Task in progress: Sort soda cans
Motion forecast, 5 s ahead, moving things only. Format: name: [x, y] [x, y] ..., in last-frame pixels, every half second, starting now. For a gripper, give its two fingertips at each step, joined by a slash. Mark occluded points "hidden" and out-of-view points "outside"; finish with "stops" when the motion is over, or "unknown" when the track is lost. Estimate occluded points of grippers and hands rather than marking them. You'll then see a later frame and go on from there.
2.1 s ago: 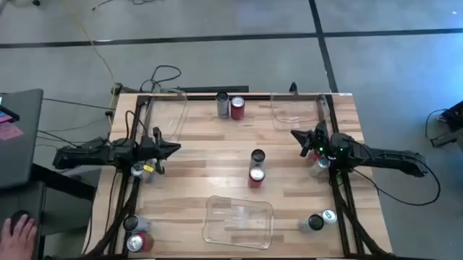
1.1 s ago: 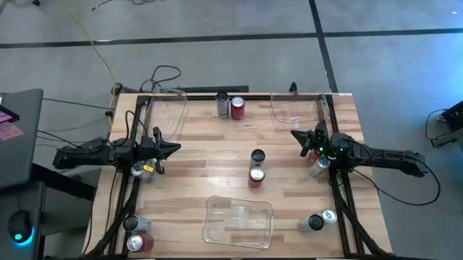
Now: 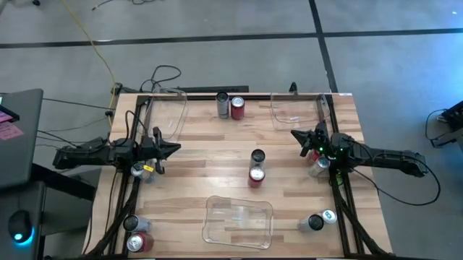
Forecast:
robot's left gripper: [181, 147]/[181, 148] [181, 147]/[181, 148] [181, 147]/[181, 148] [178, 142]/[178, 143] [163, 133]/[163, 134] [163, 115]/[164, 120] [162, 118]/[166, 128] [147, 140]/[153, 148] [143, 145]/[150, 153] [142, 149]/[149, 157] [143, 151]/[147, 160]
robot's right gripper: [291, 131]/[291, 131] [291, 131]/[292, 130] [299, 120]/[300, 120] [297, 120]/[297, 120] [299, 118]/[299, 117] [295, 123]/[297, 121] [295, 125]/[300, 116] [292, 132]/[296, 123] [290, 140]/[293, 130] stops

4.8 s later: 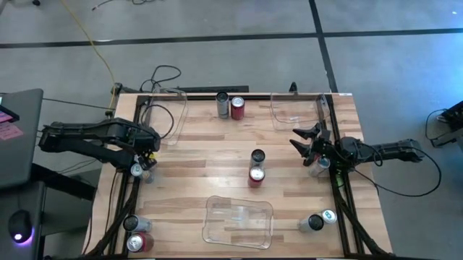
silver soda can: [145, 160] [145, 160] hidden hidden hidden [151, 160] [161, 154] [169, 137] [171, 118] [163, 121] [155, 125]
robot's left gripper: [143, 146]/[148, 155] [144, 153]/[148, 163] [144, 147]/[149, 158] [141, 147]/[147, 162] [138, 149]/[144, 163] [146, 152]/[150, 162] [154, 148]/[159, 157] [165, 128]/[170, 139] [158, 101]/[165, 110] [146, 107]/[155, 114] [143, 120]/[151, 127]

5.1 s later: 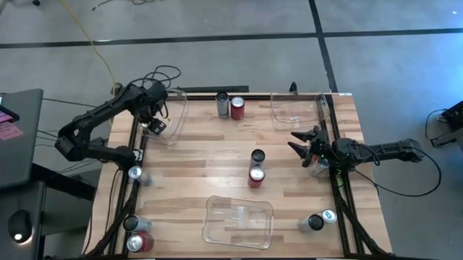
robot's left gripper: [143, 120]/[152, 127] [143, 119]/[153, 128] [141, 108]/[152, 118] [139, 114]/[150, 124] [144, 137]/[148, 149] [143, 157]/[147, 169] [138, 161]/[140, 174] [136, 166]/[135, 180] [136, 166]/[136, 179] [138, 162]/[141, 172] [138, 161]/[143, 170]

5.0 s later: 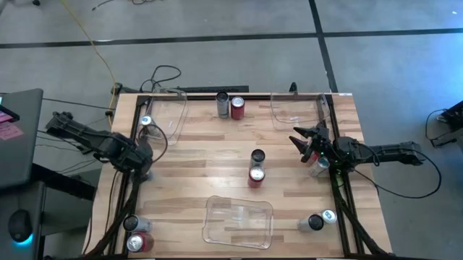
silver soda can with blue base: [143, 171] [156, 156] [167, 140] [170, 122] [171, 119] [169, 128] stops
robot's left gripper: [138, 161]/[143, 170] [149, 150]/[154, 160] [164, 128]/[168, 139] [166, 107]/[171, 117] [160, 110]/[165, 120] [163, 123]/[167, 132] [164, 119]/[168, 129] [160, 117]/[164, 127] [156, 105]/[163, 116] [168, 97]/[174, 108] [194, 109]/[197, 121]
robot's right gripper: [289, 137]/[294, 128] [289, 136]/[294, 127] [290, 136]/[294, 127] [289, 137]/[294, 127] [288, 138]/[293, 129] [288, 138]/[293, 129] [288, 138]/[293, 129] [289, 137]/[293, 129] [289, 136]/[294, 128] [294, 136]/[296, 126] [300, 135]/[302, 127]

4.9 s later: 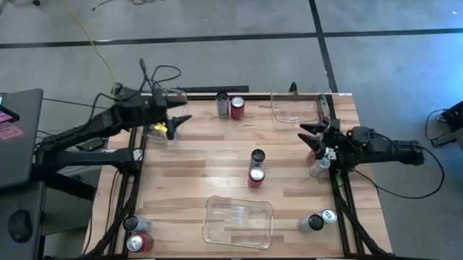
robot's left gripper: [189, 105]/[194, 117] [205, 116]/[208, 128] [214, 118]/[217, 130] stops
robot's right gripper: [298, 135]/[300, 125] [306, 139]/[309, 133] [314, 159]/[324, 152] [316, 165]/[325, 157] [317, 164]/[328, 157] [320, 166]/[332, 159] [321, 165]/[331, 158] [319, 166]/[328, 157] [317, 166]/[327, 157] [316, 170]/[329, 159] [315, 170]/[327, 160]

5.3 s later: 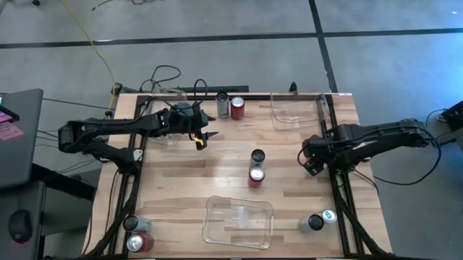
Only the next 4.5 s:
silver soda can with teal rim: [313, 167] [301, 172] [288, 147] [253, 126] [232, 134] [224, 138] [223, 138] [223, 137] [225, 136] [219, 126]
robot's left gripper: [216, 120]/[218, 132] [215, 119]/[218, 131] [217, 121]/[220, 133] [217, 121]/[219, 133] [219, 126]/[220, 141] [223, 127]/[223, 143] [228, 129]/[228, 143] [231, 130]/[230, 141] [230, 129]/[230, 140] [231, 121]/[231, 133]
robot's right gripper: [312, 169]/[320, 162] [303, 170]/[309, 164] [289, 148]/[296, 141] [254, 130]/[260, 121] [234, 138]/[236, 128] [227, 142]/[228, 131] [225, 141]/[226, 130] [227, 142]/[228, 131] [233, 143]/[235, 128] [239, 129]/[245, 114]

